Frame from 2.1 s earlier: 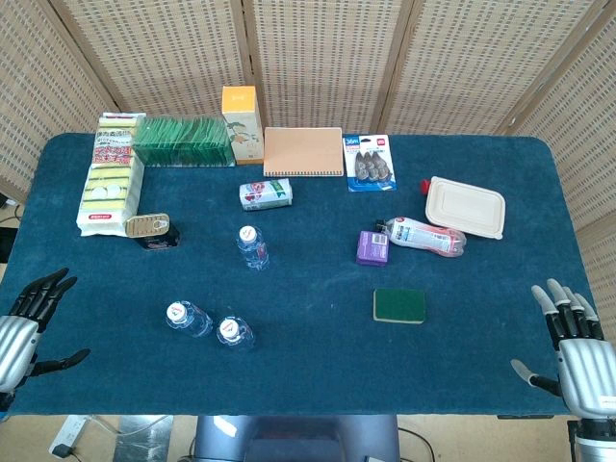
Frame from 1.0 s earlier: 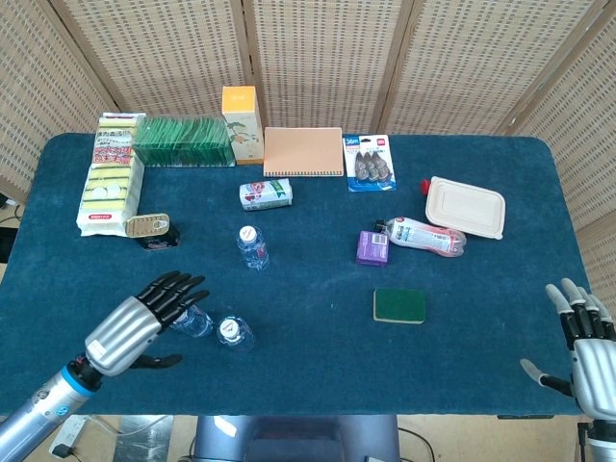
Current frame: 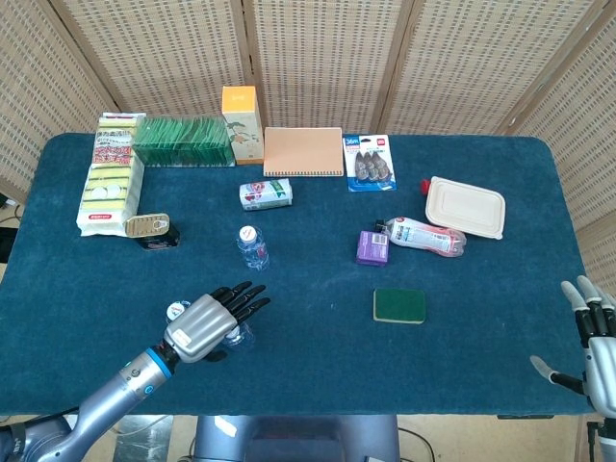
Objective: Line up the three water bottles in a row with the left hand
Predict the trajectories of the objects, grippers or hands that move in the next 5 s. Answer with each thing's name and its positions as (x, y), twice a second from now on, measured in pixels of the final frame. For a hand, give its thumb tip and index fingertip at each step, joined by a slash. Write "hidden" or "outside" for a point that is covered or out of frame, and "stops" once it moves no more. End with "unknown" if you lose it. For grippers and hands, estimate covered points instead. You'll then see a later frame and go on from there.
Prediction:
clear water bottle with white cap: (236, 333) (238, 330) (253, 322) (299, 302) (333, 295) (336, 289) stops
left robot hand: (226, 353)/(269, 300) (235, 339)/(259, 310) (250, 333)/(269, 308) (295, 316)/(316, 291) (330, 312)/(353, 286) (331, 308)/(360, 276) (327, 306)/(362, 265) (309, 296)/(343, 243) (261, 278)/(286, 211) (203, 282)/(216, 210) (158, 317)/(169, 246)
right robot hand: (531, 357)/(564, 282) (532, 355)/(565, 281) (532, 355)/(565, 281) (534, 355)/(566, 281) (536, 354)/(569, 280) (536, 355)/(569, 280) (536, 356)/(567, 281) (533, 357)/(564, 282) (528, 359)/(557, 284) (521, 360)/(547, 285) (515, 361)/(539, 286)

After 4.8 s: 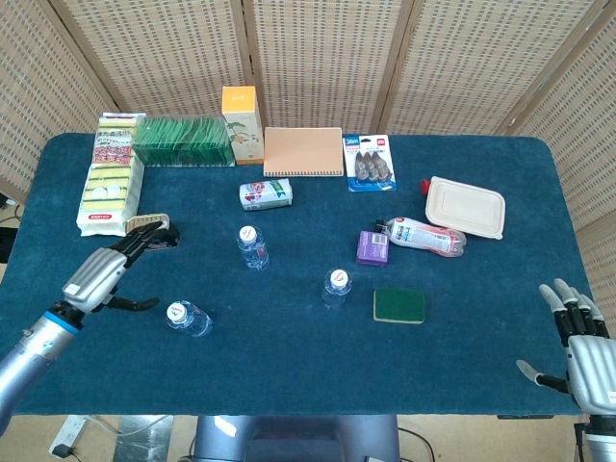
clear water bottle with white cap: (190, 319) (190, 319) (190, 319) (198, 318) (217, 305) (255, 289) (280, 282) (291, 284) (297, 285) (292, 283) (292, 283)
left robot hand: (158, 300)/(167, 229) (158, 341)/(172, 270) (177, 353)/(192, 284) (204, 334)/(216, 295) (227, 315)/(234, 290) (265, 298)/(270, 274) (290, 291)/(294, 265) (300, 294)/(302, 264) (307, 297)/(315, 261) (296, 300)/(301, 243) (280, 309)/(284, 246)

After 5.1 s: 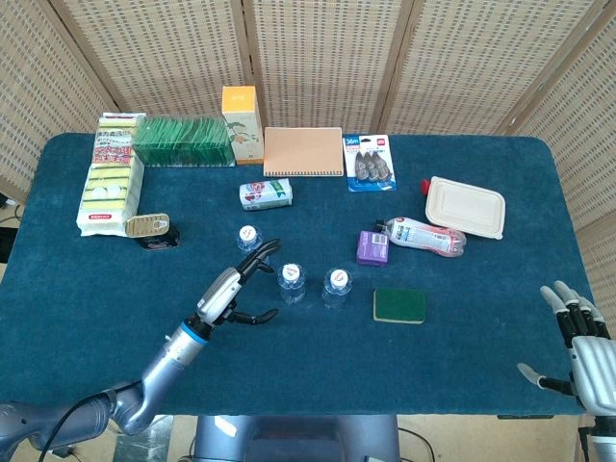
clear water bottle with white cap: (253, 247) (253, 247) (253, 247) (253, 247) (253, 247) (248, 249) (242, 261) (240, 276) (244, 277) stops
left robot hand: (277, 311)/(280, 246) (243, 305)/(231, 221) (214, 260)/(195, 189) (241, 271)/(229, 207) (262, 264)/(254, 208) (260, 254)/(262, 229) (254, 265)/(258, 251) (250, 282)/(257, 267) (255, 283)/(261, 268) (258, 285)/(264, 246) (255, 296)/(255, 241)

